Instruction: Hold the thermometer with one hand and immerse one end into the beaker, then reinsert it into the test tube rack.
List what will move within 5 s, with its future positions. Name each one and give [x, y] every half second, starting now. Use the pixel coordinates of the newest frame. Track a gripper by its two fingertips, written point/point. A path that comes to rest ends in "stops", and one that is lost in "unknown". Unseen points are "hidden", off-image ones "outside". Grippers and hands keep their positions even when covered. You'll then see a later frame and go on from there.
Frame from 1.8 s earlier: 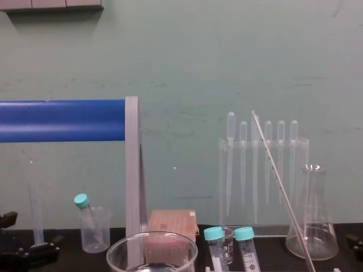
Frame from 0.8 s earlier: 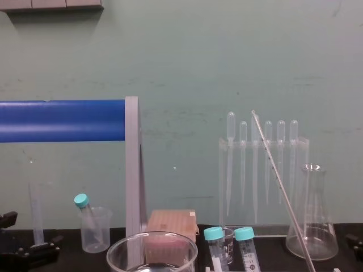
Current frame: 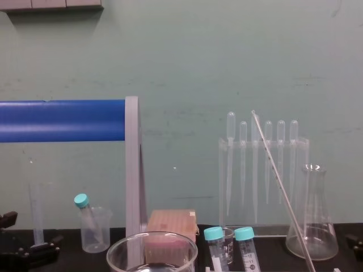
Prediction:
right black gripper: [349, 240]/[362, 230] [355, 218]/[362, 210] [327, 139]/[356, 135] [296, 79]/[341, 80] [260, 117]/[302, 118] [243, 144]/[285, 144] [238, 158]/[278, 158] [236, 160]/[277, 160] [237, 160]/[275, 160] [245, 160]/[268, 160] [254, 160]/[262, 160]

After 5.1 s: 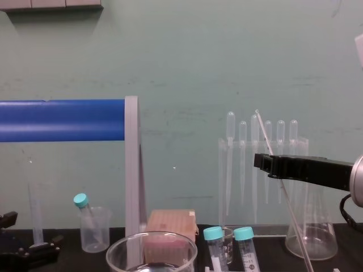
glass thermometer with red bulb: [291, 211] [293, 204] [298, 162] [281, 107] [241, 76] [196, 84] [172, 112] [154, 140] [150, 153] [145, 167] [144, 172]
right black gripper: [256, 160]/[261, 160] [259, 152]/[264, 152] [270, 101]/[275, 102] [262, 37]/[267, 38] [226, 0]/[231, 2] [179, 3]/[184, 4] [152, 23]/[156, 25] [130, 58]/[134, 60] [124, 82]/[129, 83] [119, 105]/[123, 105] [117, 113]/[121, 114]

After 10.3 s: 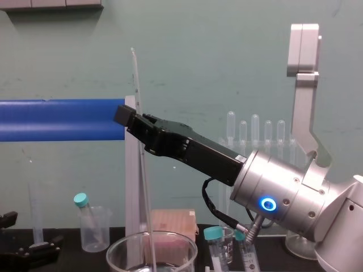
glass thermometer with red bulb: [144, 172] [143, 171] [147, 147] [187, 101] [280, 90] [336, 100] [332, 134] [324, 156] [321, 177] [316, 191] [314, 196]
right black gripper: [117, 113]/[121, 114] [116, 112]/[121, 113] [121, 79]/[126, 80] [165, 17]/[170, 19] [260, 7]/[265, 7] [316, 22]/[321, 23] [310, 66]/[315, 66] [300, 91]/[305, 91] [296, 114]/[301, 114] [291, 130]/[296, 129] [287, 136]/[292, 135]

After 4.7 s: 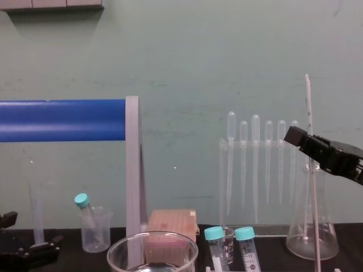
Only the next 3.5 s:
glass thermometer with red bulb: [314, 195] [314, 197] [310, 201] [300, 206] [291, 211] stops
right black gripper: [288, 134]/[293, 134] [287, 137]/[292, 136] [284, 138]/[292, 137] [279, 137]/[295, 137] [273, 135]/[297, 136] [273, 135]/[299, 136] [343, 153]/[362, 153] [353, 230]/[362, 223]

